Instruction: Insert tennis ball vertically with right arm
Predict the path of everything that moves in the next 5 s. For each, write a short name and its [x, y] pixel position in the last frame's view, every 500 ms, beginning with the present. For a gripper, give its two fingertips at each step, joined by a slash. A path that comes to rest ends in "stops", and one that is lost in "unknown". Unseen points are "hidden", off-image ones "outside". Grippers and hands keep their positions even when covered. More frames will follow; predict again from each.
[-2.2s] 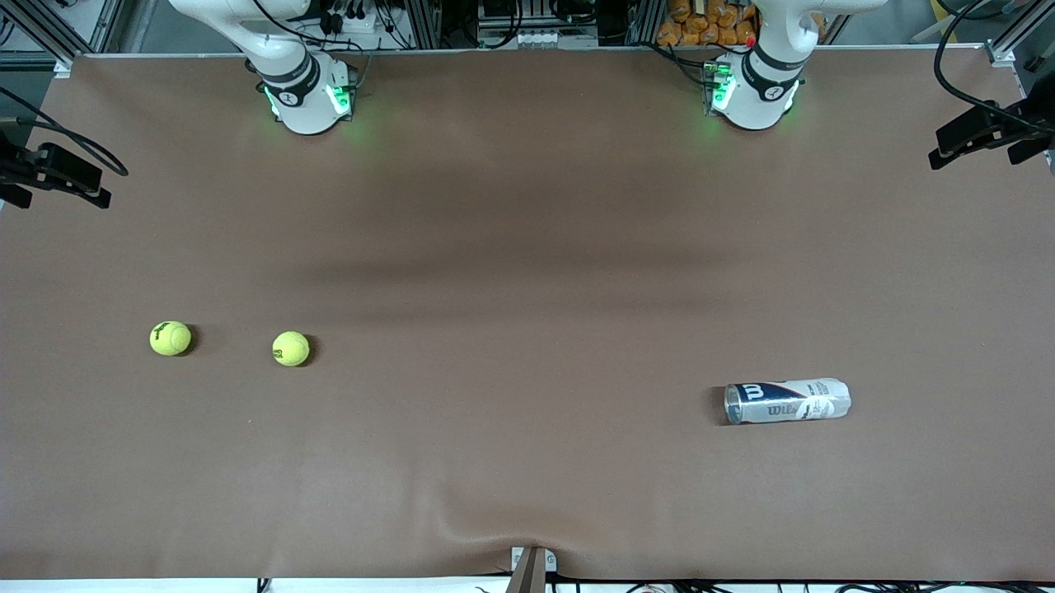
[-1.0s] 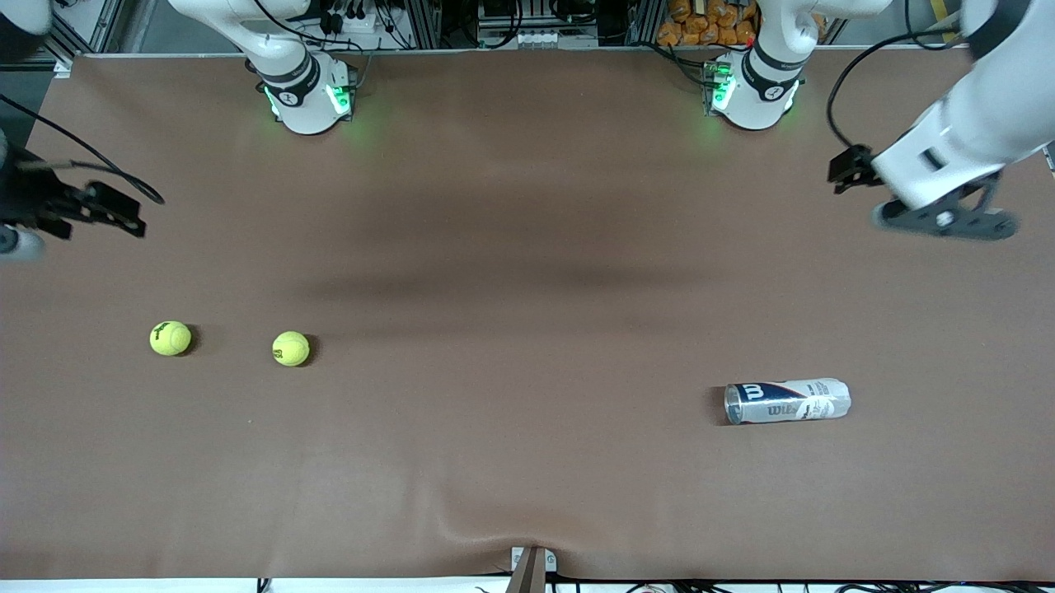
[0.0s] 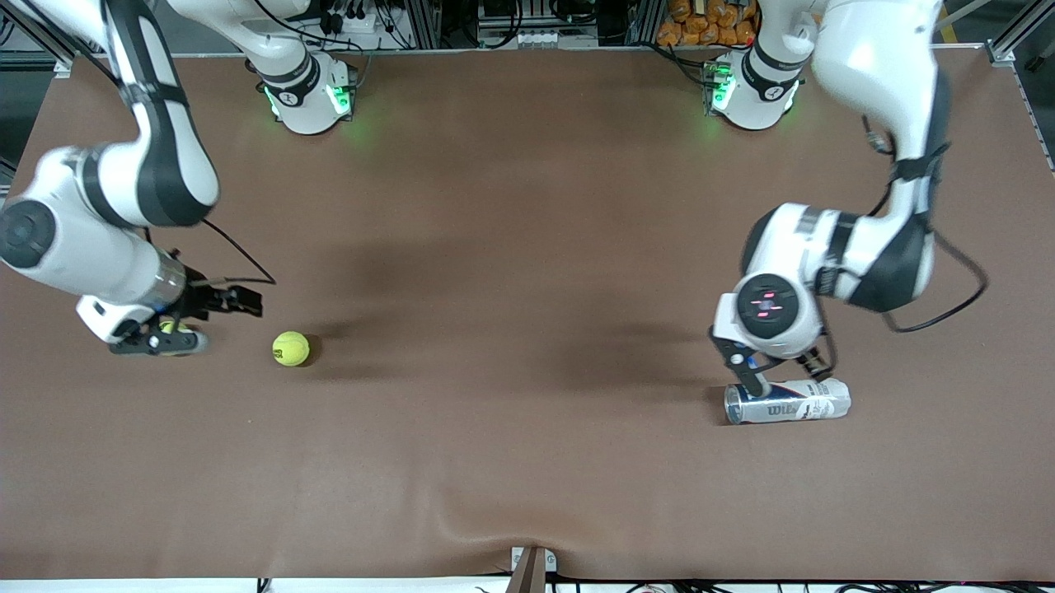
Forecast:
yellow tennis ball: [290, 348] [290, 348] [290, 348] [290, 348] [288, 346] [286, 345] [254, 313] [207, 266] [168, 228] stops
tennis ball can: [786, 400] [786, 400] [786, 400] [788, 400] [785, 401] [782, 402] [746, 396] [691, 388] [635, 380] [579, 376] [503, 360]
robot's left gripper: [780, 320]/[813, 363] [769, 357]/[789, 402] [772, 367]/[790, 411] [775, 375]/[792, 417] [775, 377]/[791, 418] [775, 388]/[785, 414] [750, 395]/[758, 423] [707, 384]/[718, 414] [648, 363]/[664, 393] [585, 367]/[604, 396] [486, 348]/[507, 374]
robot's right gripper: [208, 314]/[258, 311] [257, 345]/[302, 341] [262, 352]/[306, 349] [269, 351]/[311, 349] [268, 352]/[310, 350] [276, 351]/[305, 350] [251, 329]/[283, 330] [195, 262]/[233, 261] [158, 231]/[200, 230] stops

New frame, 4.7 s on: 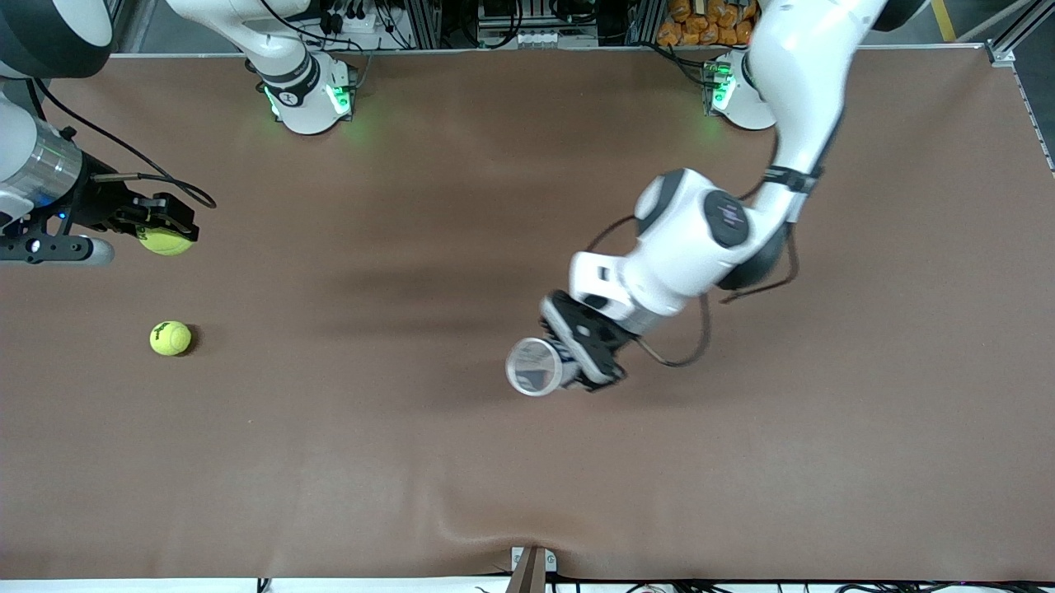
yellow tennis ball: [165, 232] [165, 233] [186, 239] [260, 259] [342, 274] [387, 295] [421, 305] [437, 306] [442, 311] stops
tennis ball can: [542, 366] [482, 355] [462, 338] [453, 324] [448, 316] stops
robot's left gripper: [542, 356]/[562, 384] [471, 353]/[494, 377] [442, 335]/[464, 355] [429, 319]/[451, 338] stops
robot's right gripper: [154, 235]/[195, 235] [154, 235]/[195, 235] [156, 237]/[197, 237] [207, 259]/[247, 262] [335, 271]/[372, 281] [378, 291]/[411, 304] [404, 304]/[436, 317] [425, 302]/[457, 313] [416, 297]/[462, 313] [369, 304]/[419, 316] [225, 313]/[280, 314]

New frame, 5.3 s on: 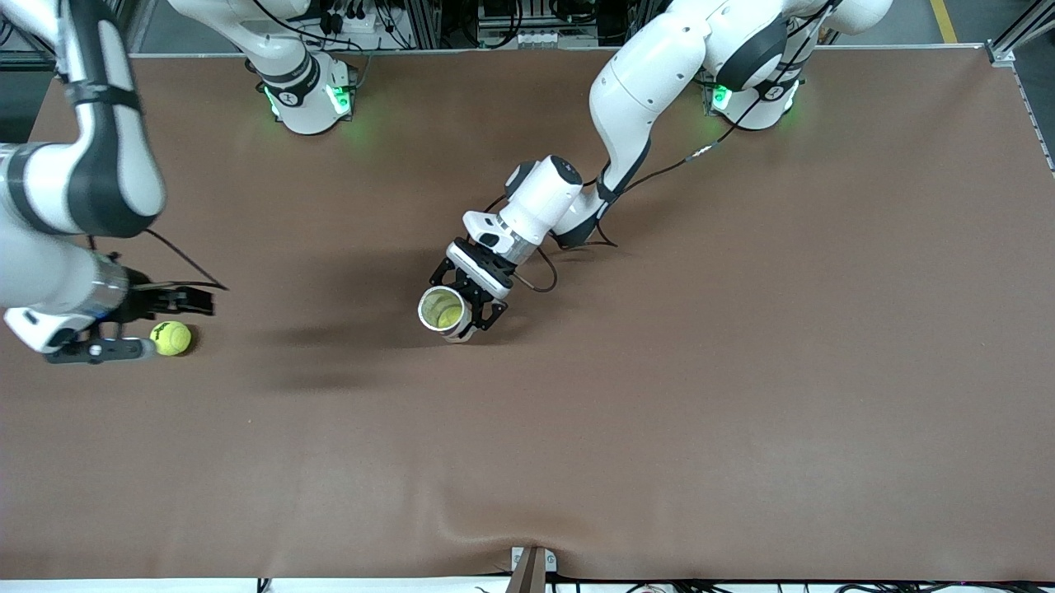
yellow tennis ball: [170, 338] [170, 338] [170, 338] [171, 338] [171, 337] [175, 331] [221, 306] [327, 290] [396, 295] [431, 303] [431, 303]
robot's right gripper: [157, 313]/[211, 310] [117, 317]/[167, 310] [120, 335]/[168, 327] [137, 338]/[182, 331] [153, 336]/[190, 330] [152, 333]/[183, 326] [205, 301]/[240, 300] [319, 278]/[354, 287] [408, 286]/[440, 300] [422, 289]/[453, 303] [410, 285]/[454, 307]

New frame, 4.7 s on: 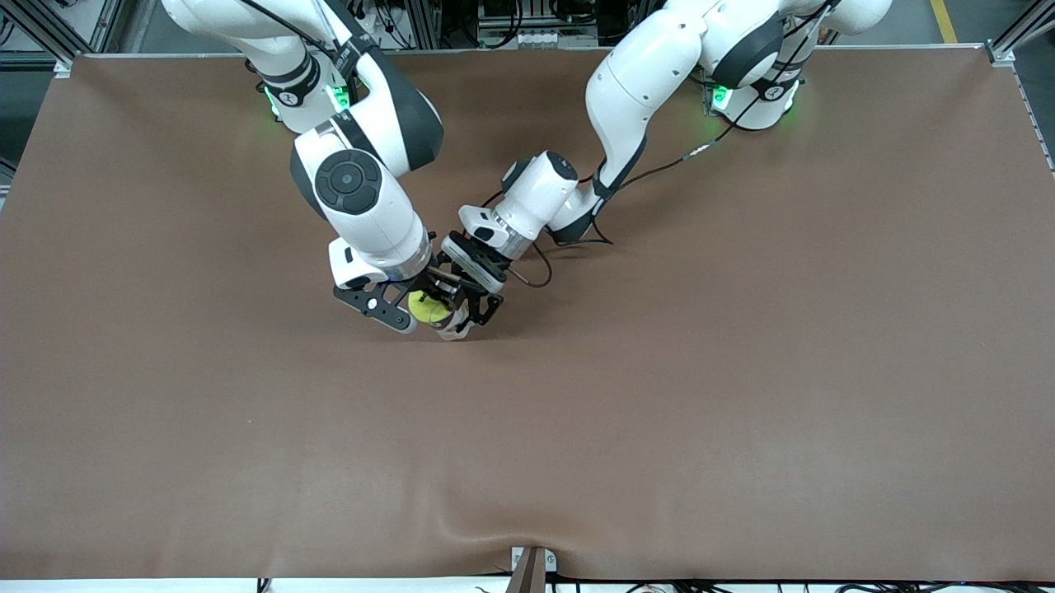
robot's left gripper: [423, 301]/[456, 330] [423, 301]/[456, 330] [423, 301]/[456, 330] [422, 300]/[455, 330] [421, 297]/[455, 328] [426, 294]/[460, 325] [436, 282]/[468, 314] [467, 264]/[499, 295] [551, 295]/[588, 327] [677, 333]/[722, 363] [827, 336]/[883, 356]
robot's right gripper: [418, 289]/[451, 304] [407, 287]/[451, 308] [286, 273]/[340, 288] [161, 233]/[224, 238] [121, 219]/[187, 220] [110, 221]/[177, 222] [79, 203]/[150, 204] stops

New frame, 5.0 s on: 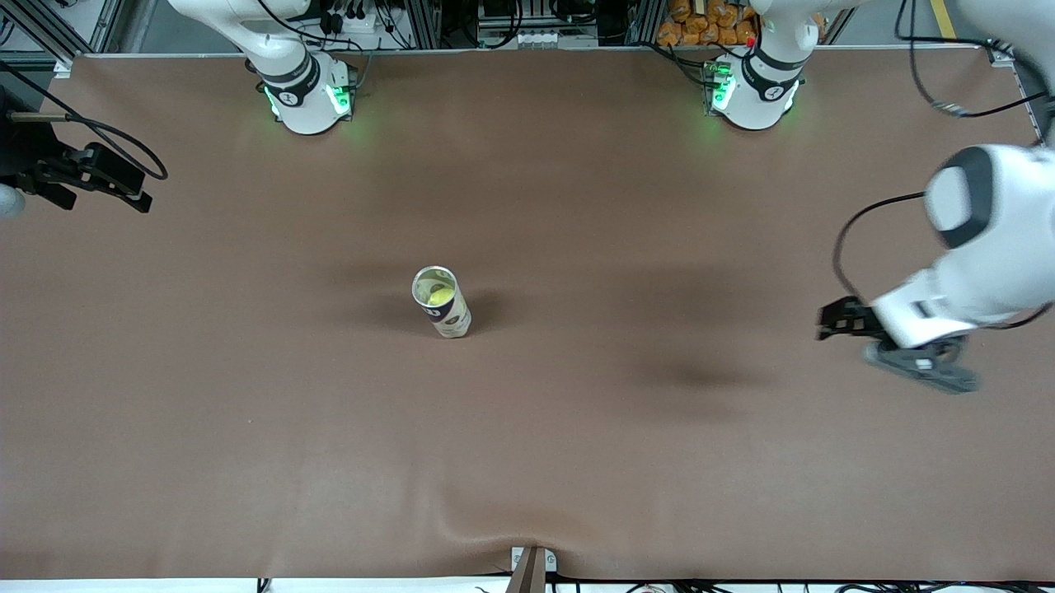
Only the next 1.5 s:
robot's left gripper: [825, 337]/[880, 357] [886, 286]/[946, 287] [913, 256]/[978, 253] [925, 231]/[993, 225]

